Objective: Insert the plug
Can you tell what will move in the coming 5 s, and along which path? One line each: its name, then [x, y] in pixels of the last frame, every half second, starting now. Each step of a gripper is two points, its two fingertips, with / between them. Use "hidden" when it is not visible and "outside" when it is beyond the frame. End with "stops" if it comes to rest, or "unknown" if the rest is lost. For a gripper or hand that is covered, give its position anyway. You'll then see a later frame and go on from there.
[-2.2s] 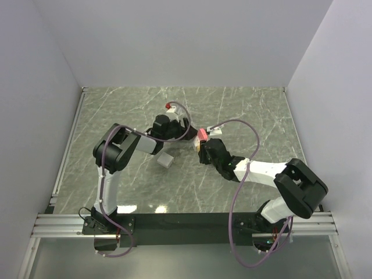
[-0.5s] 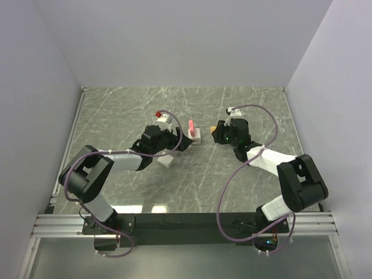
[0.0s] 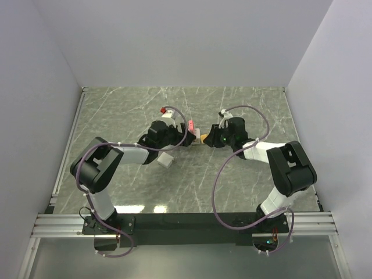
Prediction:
white cube socket: [195, 137] [191, 137] [190, 137] [190, 137] [191, 138] [190, 138] [189, 138] [188, 138] [188, 138] stops
pink plug: [191, 126] [190, 124] [189, 124] [188, 124] [188, 126] [186, 126] [185, 126] [184, 126] [184, 126] [182, 126] [180, 126]
robot's left gripper: [182, 135]/[195, 137] [182, 132]/[195, 134] [183, 130]/[194, 131] [186, 129]/[192, 130] [187, 131]/[192, 131] [185, 132]/[190, 131] [184, 132]/[189, 131] [183, 132]/[189, 131] [183, 132]/[188, 131] [182, 132]/[187, 131] [181, 132]/[185, 131]
robot's right gripper: [204, 140]/[209, 140] [200, 139]/[204, 139] [200, 139]/[203, 139] [202, 139]/[205, 140] [202, 138]/[206, 138] [202, 139]/[205, 140] [199, 141]/[203, 142] [199, 140]/[202, 141] [199, 139]/[201, 141] [197, 139]/[200, 141] [196, 138]/[198, 141]

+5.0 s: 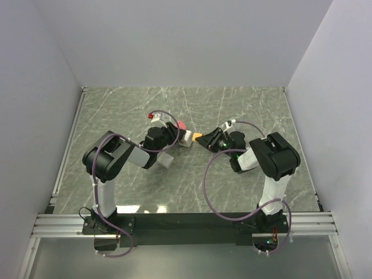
white cube socket: [185, 138] [183, 138] [182, 138] [180, 137] [179, 138] [179, 138] [179, 138] [178, 137] [176, 135] [175, 134] [173, 133]
pink plug: [180, 126] [178, 126] [176, 126] [174, 125] [173, 126] [173, 126] [173, 126] [172, 125] [170, 123] [169, 122] [166, 122]
yellow plug: [198, 137] [195, 137] [194, 136] [192, 136] [191, 136] [191, 137] [191, 137] [189, 135] [188, 132] [187, 130] [184, 128]
robot's left gripper: [180, 132]/[185, 131] [178, 132]/[183, 131] [177, 132]/[182, 131] [175, 131]/[179, 131] [174, 132]/[179, 131] [175, 132]/[179, 132] [175, 133]/[179, 132] [174, 133]/[178, 132] [172, 129]/[177, 129] [172, 128]/[176, 128] [169, 128]/[173, 128]
robot's right gripper: [196, 138]/[198, 141] [193, 138]/[196, 140] [192, 137]/[194, 140] [190, 136]/[192, 139] [189, 137]/[191, 139] [190, 137]/[192, 140] [190, 137]/[191, 140] [188, 136]/[190, 139] [185, 132]/[188, 134] [185, 131]/[188, 133] [182, 129]/[185, 132]

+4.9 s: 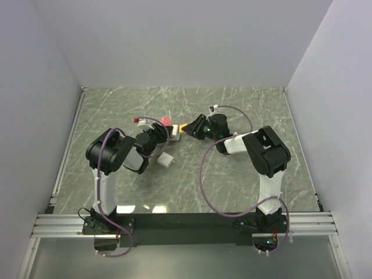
white cube socket: [173, 133] [173, 134] [177, 135] [180, 139] [175, 145] [173, 148] [170, 150] stops
pink plug: [166, 122] [166, 125] [169, 127] [167, 139] [163, 145] [160, 149] [158, 153] stops
yellow plug: [184, 128] [183, 128] [186, 128] [184, 129] [179, 136] [178, 138] [177, 138] [170, 138] hidden hidden hidden
white charger plug: [166, 160] [166, 160] [166, 160] [164, 165] [165, 172] stops
robot's left gripper: [169, 128]/[173, 127] [169, 134]/[176, 133] [172, 135]/[179, 134] [180, 147]/[189, 148] [175, 156]/[185, 156] [167, 161]/[179, 160] [155, 154]/[168, 155] [144, 153]/[159, 151] [135, 150]/[151, 147] stops
robot's right gripper: [182, 129]/[185, 132] [181, 129]/[185, 131] [184, 129]/[188, 131] [182, 130]/[187, 131] [177, 137]/[182, 137] [177, 140]/[182, 140] [175, 139]/[180, 139] [167, 140]/[173, 139] [168, 143]/[173, 142] stops

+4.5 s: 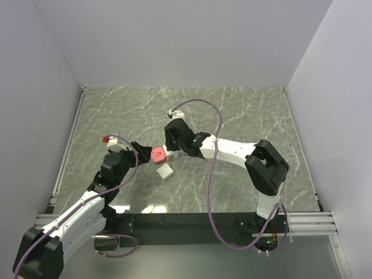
white cube socket: [170, 152] [171, 152] [170, 152] [169, 151] [164, 149] [162, 148] [159, 147] [158, 147] [156, 147] [154, 148] [158, 147]
pink plug: [158, 155] [159, 155] [158, 155] [156, 155] [153, 152] [150, 151] [149, 150] [148, 150] stops
robot's right gripper: [166, 144]/[172, 143] [167, 145]/[172, 143] [165, 145]/[171, 144] [164, 146]/[170, 144] [161, 145]/[167, 143] [157, 143]/[163, 142] [157, 145]/[163, 143] [155, 146]/[161, 144] [152, 147]/[158, 145] [152, 146]/[158, 145] [157, 141]/[162, 140]

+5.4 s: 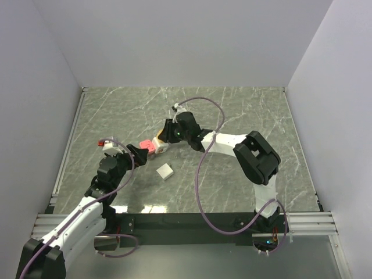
white cube socket: [160, 145] [163, 144] [164, 144] [157, 145] [156, 145] [156, 145] [157, 145] [158, 144] [159, 142] [171, 144] [170, 150]
pink plug: [147, 146] [151, 142] [156, 137] [155, 133] [154, 134] [154, 134] [155, 134] [155, 134] [159, 133] [172, 134] [174, 139]
yellow plug: [161, 136] [166, 134] [170, 137] [167, 146] [166, 147] [166, 147] [167, 147] [167, 147] [170, 140] [182, 142] [181, 146]
robot's left gripper: [131, 153]/[146, 149] [131, 155]/[147, 151] [140, 138]/[156, 134] [145, 133]/[160, 130] [125, 131]/[141, 125] [119, 141]/[135, 134] [119, 142]/[134, 136] [120, 144]/[136, 138] [120, 145]/[136, 138] [120, 145]/[136, 138] [123, 143]/[139, 139]
robot's right gripper: [161, 139]/[166, 139] [165, 137]/[169, 138] [170, 140]/[180, 142] [178, 141]/[192, 143] [168, 143]/[184, 142] [146, 127]/[164, 126] [150, 137]/[167, 136] [147, 130]/[162, 129] [157, 135]/[160, 135] [168, 137]/[172, 137] [172, 141]/[175, 141]

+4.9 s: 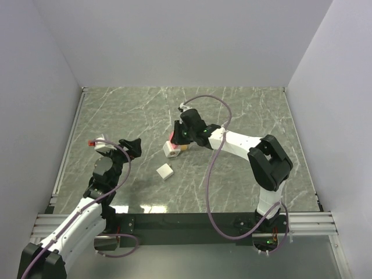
white cube socket: [171, 149] [167, 151] [162, 142] [163, 138] [164, 136] [165, 136] [166, 139] [166, 141] [153, 139] [135, 137] [135, 140]
pink plug: [175, 139] [171, 140] [169, 131] [172, 127] [174, 125] [175, 126] [177, 129] [176, 132] [160, 131] [139, 128] [138, 130]
yellow plug: [183, 146] [175, 147] hidden hidden hidden hidden hidden hidden hidden hidden hidden
robot's left gripper: [123, 144]/[139, 139] [128, 142]/[144, 139] [140, 141]/[154, 146] [151, 141]/[166, 152] [153, 130]/[170, 142] [159, 132]/[172, 141] [161, 136]/[173, 145] [164, 142]/[175, 152] [146, 139]/[160, 142] [128, 141]/[142, 139] [128, 143]/[142, 141]
robot's right gripper: [172, 141]/[175, 141] [169, 143]/[171, 142] [168, 133]/[169, 132] [171, 126]/[171, 127] [172, 126]/[172, 127] [172, 127]/[172, 128] [172, 127]/[173, 130] [182, 126]/[186, 129] [179, 136]/[193, 131] [166, 165]/[180, 156] [159, 174]/[174, 163]

